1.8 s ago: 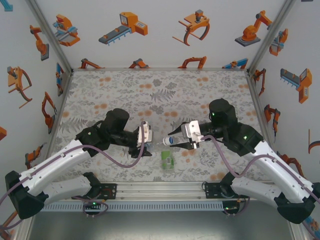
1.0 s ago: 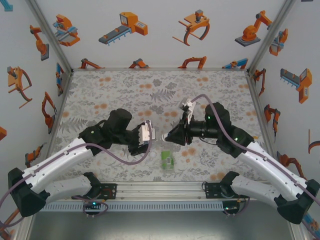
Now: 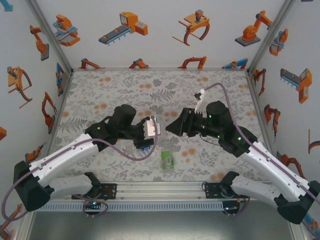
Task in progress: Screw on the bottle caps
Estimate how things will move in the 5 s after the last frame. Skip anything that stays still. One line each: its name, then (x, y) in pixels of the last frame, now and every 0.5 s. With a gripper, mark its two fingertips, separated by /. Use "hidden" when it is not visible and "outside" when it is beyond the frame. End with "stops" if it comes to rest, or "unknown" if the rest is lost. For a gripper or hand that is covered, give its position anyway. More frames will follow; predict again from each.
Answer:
clear unlabelled bottle: (154, 134) (154, 139) (153, 143) (152, 142) (152, 139) (153, 135) (155, 135) (153, 140) (152, 143) stops
blue and white cap: (169, 130) (168, 135) (167, 139) (166, 138) (166, 134) (168, 131) (170, 130) (168, 136) (166, 139) stops
robot's left gripper: (159, 130)/(160, 141) (156, 135)/(156, 147) (155, 138)/(154, 150) (155, 139)/(154, 151) (153, 134)/(154, 145) (155, 130)/(157, 142) (158, 129)/(159, 140) (156, 136)/(156, 148) (155, 138)/(154, 150) stops
robot's right gripper: (170, 118)/(177, 118) (168, 139)/(169, 125) (169, 145)/(167, 133) (167, 143)/(166, 135) (165, 127)/(167, 123) (172, 120)/(175, 123) (172, 115)/(179, 115) (170, 138)/(171, 124) (168, 143)/(165, 131) stops

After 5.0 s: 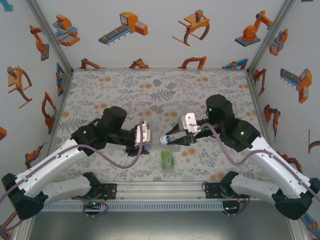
clear unlabelled bottle: (151, 143) (153, 139) (154, 136) (156, 137) (156, 142) (155, 147) (154, 148) (153, 141) (155, 133) (155, 131) (154, 140)
blue and white cap: (166, 140) (167, 134) (169, 131) (172, 132) (171, 138) (170, 142) (170, 143) (168, 137) (170, 129) (170, 127) (169, 135)
robot's left gripper: (154, 139)/(153, 151) (155, 135)/(155, 147) (158, 131)/(159, 142) (161, 129)/(161, 141) (159, 139)/(158, 151) (158, 144)/(156, 155) (158, 144)/(156, 155) (156, 140)/(156, 151) (157, 128)/(158, 140) (158, 126)/(160, 138) (158, 134)/(158, 146)
robot's right gripper: (166, 142)/(164, 134) (166, 130)/(168, 124) (174, 120)/(177, 123) (173, 117)/(179, 116) (171, 135)/(172, 122) (171, 148)/(169, 136) (170, 147)/(167, 138) (166, 137)/(166, 130) (173, 118)/(176, 121) (173, 116)/(178, 117) (170, 135)/(171, 121)

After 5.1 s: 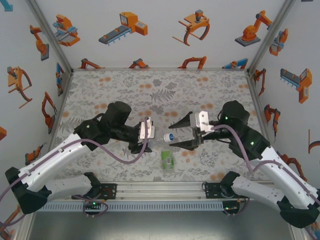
clear unlabelled bottle: (154, 142) (153, 144) (152, 145) (152, 140) (153, 135) (153, 133) (152, 141) (150, 147) (150, 148) (150, 147) (150, 141)
blue and white cap: (169, 137) (168, 139) (167, 141) (167, 136) (168, 131) (169, 129) (167, 137) (165, 143) (165, 143) (165, 142) (165, 136)
robot's left gripper: (158, 137)/(157, 149) (155, 141)/(154, 153) (155, 142)/(153, 154) (154, 138)/(153, 150) (156, 128)/(157, 140) (157, 128)/(158, 139) (156, 139)/(155, 151) (155, 143)/(153, 155) (154, 144)/(153, 156) (155, 144)/(153, 156) (153, 136)/(154, 148)
robot's right gripper: (170, 142)/(169, 127) (168, 146)/(166, 135) (167, 145)/(165, 136) (164, 134)/(165, 128) (172, 118)/(175, 120) (171, 116)/(177, 115) (170, 141)/(169, 127) (169, 147)/(166, 136) (167, 146)/(165, 137) (166, 146)/(164, 137) (164, 128)/(167, 124)

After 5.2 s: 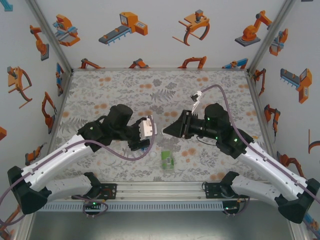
clear unlabelled bottle: (150, 136) (151, 130) (165, 125) (177, 109) (187, 96) stops
blue and white cap: (166, 131) (166, 126) (179, 119) hidden hidden hidden hidden (190, 88) stops
bottle with blue label: (145, 143) (145, 143) (145, 143) (145, 143) (145, 143) (145, 143) (145, 143) (145, 143) (144, 140) (141, 138) (138, 136)
robot's left gripper: (153, 131)/(155, 143) (153, 127)/(155, 138) (144, 112)/(152, 131) (120, 111)/(136, 122) (116, 120)/(134, 122) (118, 118)/(136, 119) (123, 118)/(140, 120) (133, 124)/(149, 129) (135, 133)/(150, 139) (131, 138)/(144, 142) (132, 138)/(142, 140)
robot's right gripper: (167, 120)/(170, 121) (169, 116)/(172, 119) (180, 106)/(185, 108) (186, 88)/(192, 88) (186, 81)/(191, 80) (185, 81)/(192, 80) (185, 82)/(193, 81) (192, 88)/(201, 88) (195, 99)/(204, 99) (194, 104)/(203, 104) (195, 104)/(204, 104)

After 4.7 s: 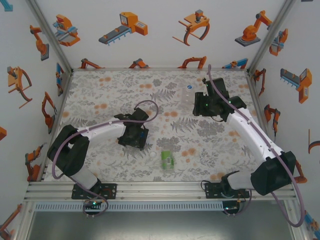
bottle with blue label: (140, 137) (137, 136) (133, 131) (127, 124) (122, 117) (113, 116) stops
robot's left gripper: (131, 139)/(143, 141) (132, 138)/(142, 139) (130, 133)/(140, 134) (125, 118)/(135, 121) (118, 113)/(128, 119) (105, 114)/(116, 120) stops
robot's right gripper: (195, 104)/(203, 104) (195, 104)/(204, 104) (192, 106)/(200, 106) (175, 117)/(182, 116) (159, 132)/(166, 130) (146, 143)/(153, 140) (145, 148)/(152, 144) (145, 149)/(151, 146) (145, 149)/(150, 146) (144, 138)/(150, 136) (174, 125)/(180, 124)

